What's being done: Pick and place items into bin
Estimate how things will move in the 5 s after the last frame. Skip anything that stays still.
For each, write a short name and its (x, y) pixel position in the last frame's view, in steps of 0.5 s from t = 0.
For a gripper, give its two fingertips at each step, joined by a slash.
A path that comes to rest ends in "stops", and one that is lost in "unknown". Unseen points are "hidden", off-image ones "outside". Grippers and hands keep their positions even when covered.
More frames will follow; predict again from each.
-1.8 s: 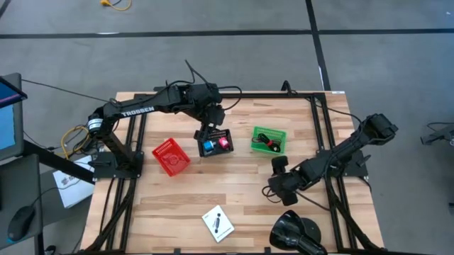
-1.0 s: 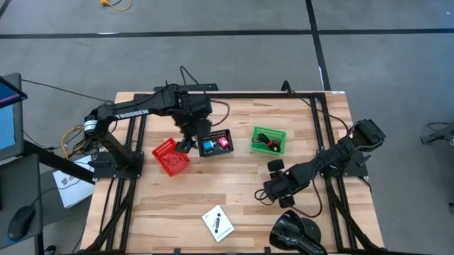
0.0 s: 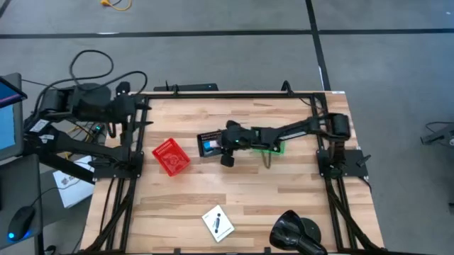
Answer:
white booklet: (218, 224) (218, 224) (218, 224) (218, 224) (218, 224) (218, 224) (218, 224) (219, 225) (229, 205) (224, 181) (225, 180)
small white adapter: (214, 144) hidden (216, 152) (218, 153) (218, 153) (218, 153) (218, 153) (218, 153) (218, 153) (214, 145) (214, 145)
robot's left gripper: (152, 109)/(153, 121) (147, 111)/(148, 123) (147, 111)/(149, 123) (167, 132)/(166, 143) (203, 172)/(199, 181) (212, 197)/(208, 204) (215, 217)/(215, 217) (216, 219)/(216, 219) (226, 198)/(226, 198) (220, 175)/(220, 175) (209, 176)/(209, 176)
robot's right gripper: (215, 147)/(215, 142) (212, 153)/(213, 146) (216, 153)/(217, 143) (228, 175)/(228, 165) (239, 177)/(239, 163) (243, 191)/(242, 182) (238, 186)/(238, 181) (236, 177)/(236, 172) (236, 177)/(236, 172) (243, 174)/(244, 170) (234, 178)/(234, 177)

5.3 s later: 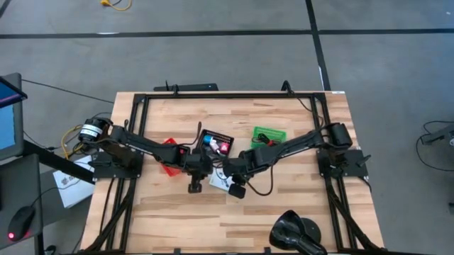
white booklet: (225, 180) (225, 181) (225, 181) (225, 181) (225, 181) (225, 183) (224, 185) (224, 188) stops
robot's left gripper: (208, 176)/(208, 176) (207, 171)/(205, 177) (212, 174)/(210, 180) (214, 176)/(211, 182) (216, 178)/(213, 184) (220, 182)/(218, 189) (223, 182)/(220, 189) (216, 180)/(213, 186) (209, 173)/(207, 179) (206, 184)/(204, 190) (208, 186)/(206, 192)
robot's right gripper: (235, 180)/(235, 180) (237, 182)/(237, 182) (238, 184)/(238, 184) (238, 184)/(238, 184) (240, 185)/(240, 185) (241, 187)/(241, 187) (240, 187)/(240, 187) (237, 192)/(237, 192) (233, 195)/(233, 195) stops

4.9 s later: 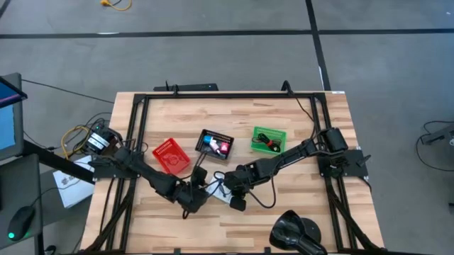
robot's left gripper: (208, 185)/(206, 191) (207, 188)/(206, 195) (210, 193)/(208, 200) (211, 185)/(210, 191) (214, 180)/(213, 185) (209, 181)/(208, 187) (192, 164)/(192, 168) (202, 184)/(202, 187) (209, 181)/(208, 184) (204, 175)/(203, 181) (207, 181)/(208, 188)

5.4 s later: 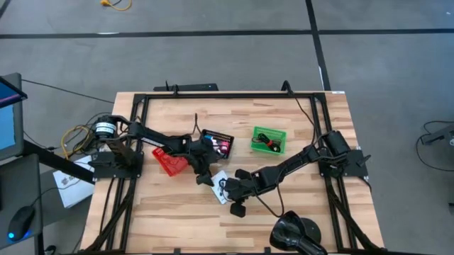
white booklet: (223, 187) (222, 182) (218, 178) (206, 170) (180, 158) (170, 155) (172, 157) stops
robot's left gripper: (213, 181)/(214, 187) (217, 182)/(217, 188) (218, 184)/(218, 185) (200, 160)/(200, 161) (165, 149)/(165, 150) (169, 158)/(171, 160) (167, 148)/(170, 152) (153, 121)/(156, 125) (134, 109)/(136, 115) (168, 127)/(168, 135) (166, 126)/(167, 133)
robot's right gripper: (229, 196)/(229, 196) (227, 191)/(227, 191) (223, 195)/(223, 195) (223, 197)/(223, 197) (235, 145)/(235, 145) (233, 144)/(233, 144) (233, 143)/(233, 143) (234, 141)/(234, 141) (264, 127)/(264, 127) (265, 138)/(265, 138) (277, 140)/(277, 140)

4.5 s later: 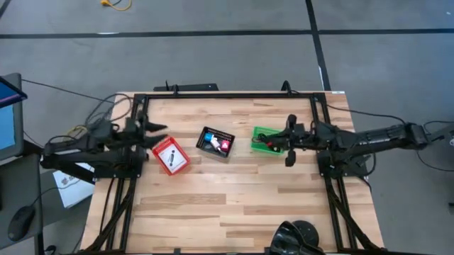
robot's left gripper: (168, 127)/(168, 135) (166, 126)/(167, 133) (174, 132)/(175, 139) (178, 139)/(179, 145) stops
robot's right gripper: (265, 138)/(265, 138) (277, 140)/(277, 140) (278, 141)/(278, 141) (276, 147)/(276, 147) stops

